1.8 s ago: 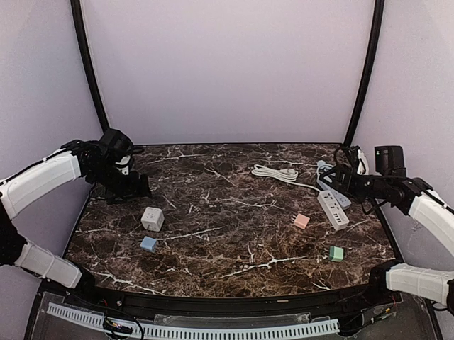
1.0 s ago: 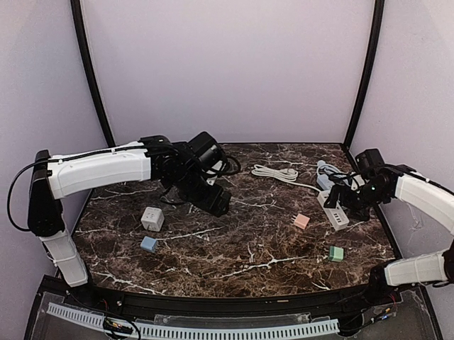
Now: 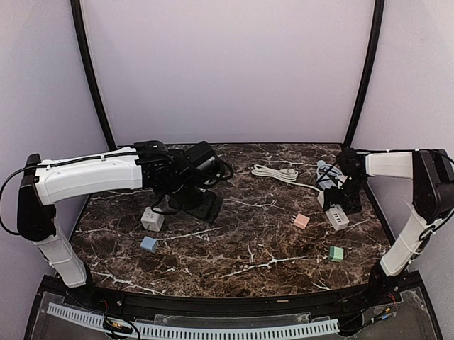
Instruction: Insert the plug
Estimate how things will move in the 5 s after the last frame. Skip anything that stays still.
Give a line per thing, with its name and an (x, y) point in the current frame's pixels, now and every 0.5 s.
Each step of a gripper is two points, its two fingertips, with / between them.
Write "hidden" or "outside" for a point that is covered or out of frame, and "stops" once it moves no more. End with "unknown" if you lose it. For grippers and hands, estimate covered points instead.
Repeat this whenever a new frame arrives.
white power strip: (333, 210) (329, 209) (326, 208) (316, 191) (285, 195) (259, 222) (245, 243) stops
robot's left gripper: (191, 206)/(217, 216) (191, 206)/(216, 217) (189, 204)/(214, 216) (180, 200)/(205, 212) (162, 197)/(187, 212) (146, 199)/(171, 213) (137, 205)/(162, 218) (134, 207)/(159, 217) (123, 217)/(151, 218) (120, 245)/(144, 228) (130, 251)/(145, 231)
robot's right gripper: (325, 210)/(346, 212) (324, 210)/(337, 212) (321, 211)/(332, 211) (313, 195)/(324, 196) (282, 190)/(294, 192) (243, 231)/(258, 231) (237, 247)/(252, 247) (233, 246)/(257, 244) (235, 232)/(265, 224) (248, 222)/(277, 211) (265, 226)/(293, 214)

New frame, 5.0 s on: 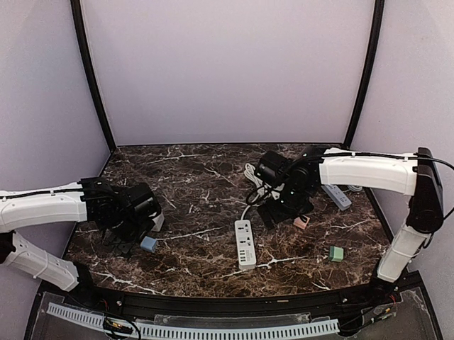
blue plug: (149, 244) (149, 244) (149, 244) (149, 244) hidden hidden hidden hidden (209, 171) (223, 176) (243, 183)
robot's left gripper: (131, 251)/(146, 231) (142, 250)/(154, 231) (146, 252)/(157, 235) (147, 254)/(156, 239) (150, 247)/(155, 238) (146, 236)/(154, 229) (153, 214)/(164, 209) (165, 192)/(177, 191) (195, 172)/(205, 176) (215, 175)/(220, 185) (240, 184)/(242, 195)
robot's right gripper: (266, 226)/(294, 214) (276, 229)/(303, 215) (279, 231)/(305, 217) (281, 234)/(307, 219) (283, 236)/(308, 221) (283, 232)/(310, 217) (286, 219)/(313, 206) (287, 204)/(314, 197) (269, 192)/(294, 193) (259, 176)/(279, 187) (260, 174)/(275, 190)

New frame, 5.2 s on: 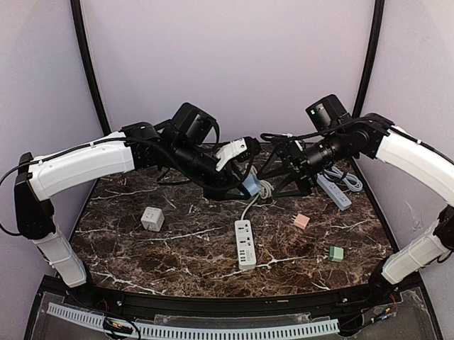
blue plug: (251, 186) (257, 190) (263, 194) (263, 195) (264, 200) (265, 204) (270, 203) (277, 194) (269, 194) (249, 209) (246, 221)
robot's left gripper: (246, 186)/(249, 197) (251, 190)/(254, 201) (256, 191)/(259, 203) (256, 193)/(258, 204) (258, 197)/(260, 208) (257, 195)/(261, 214) (241, 181)/(252, 211) (202, 151)/(224, 180) (172, 156)/(195, 185) (162, 171)/(186, 197) (150, 176)/(176, 197)
robot's right gripper: (258, 177)/(273, 194) (255, 182)/(269, 200) (254, 186)/(267, 202) (255, 191)/(266, 203) (257, 195)/(264, 203) (259, 199)/(263, 205) (266, 201)/(272, 205) (273, 187)/(279, 191) (269, 185)/(276, 189) (241, 209)/(249, 211) (242, 219)/(250, 220)

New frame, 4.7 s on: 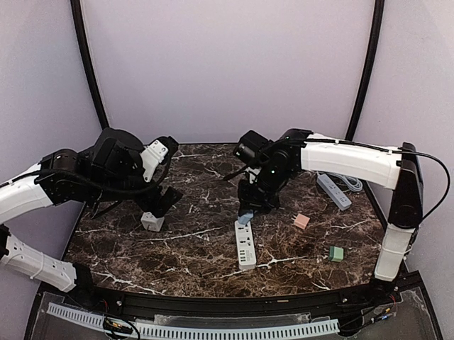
robot's left gripper: (156, 172)/(181, 196) (146, 177)/(172, 198) (141, 174)/(169, 190) (143, 174)/(171, 189) stops
robot's right gripper: (240, 215)/(248, 216) (242, 223)/(250, 223) (246, 222)/(253, 222) (242, 220)/(250, 221) (244, 221)/(251, 221) (245, 223)/(253, 223) (245, 223)/(253, 223) (245, 222)/(253, 222) (245, 222)/(253, 222) (249, 220)/(257, 221) (249, 221)/(256, 221)

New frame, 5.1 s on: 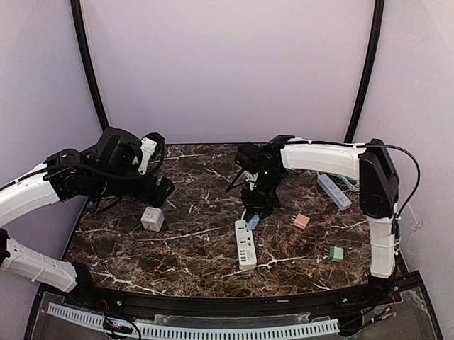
robot's left gripper: (145, 173)/(173, 188) (145, 174)/(173, 189) (144, 174)/(172, 188) (144, 174)/(171, 189) (143, 174)/(171, 189) (145, 174)/(172, 190) (148, 171)/(175, 187) (149, 171)/(176, 189) (150, 169)/(176, 187) (146, 167)/(173, 185) (151, 162)/(177, 180)
robot's right gripper: (248, 221)/(255, 222) (246, 222)/(253, 222) (247, 224)/(254, 224) (247, 225)/(255, 224) (246, 226)/(254, 225) (246, 227)/(253, 226) (245, 227)/(253, 226) (231, 220)/(256, 219) (241, 203)/(268, 199) (259, 201)/(279, 189) (275, 216)/(291, 198)

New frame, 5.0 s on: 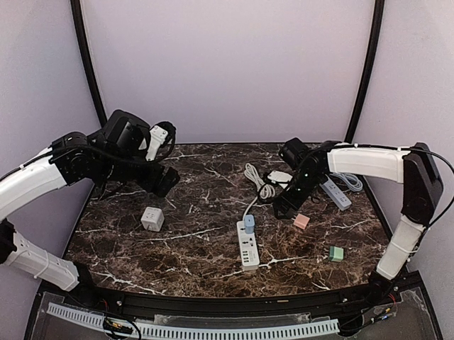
pink plug: (302, 221) (302, 221) (302, 221) (302, 221) (301, 219) (285, 193) (248, 168) (209, 167) (194, 172) (187, 163) (187, 163)
robot's left gripper: (152, 161)/(178, 180) (166, 160)/(192, 179) (171, 162)/(196, 181) (176, 161)/(201, 180) (177, 162)/(202, 180) (166, 161)/(193, 176) (142, 159)/(171, 167) (144, 156)/(169, 160) (164, 168)/(181, 169) (174, 165)/(187, 161) (186, 167)/(190, 165)
robot's right gripper: (277, 217)/(292, 199) (297, 226)/(308, 210) (299, 227)/(307, 215) (301, 229)/(307, 221) (300, 228)/(305, 220) (285, 202)/(292, 195) (248, 177)/(256, 171) (205, 178)/(215, 170) (186, 190)/(197, 180) (183, 176)/(194, 166) (183, 177)/(194, 166)

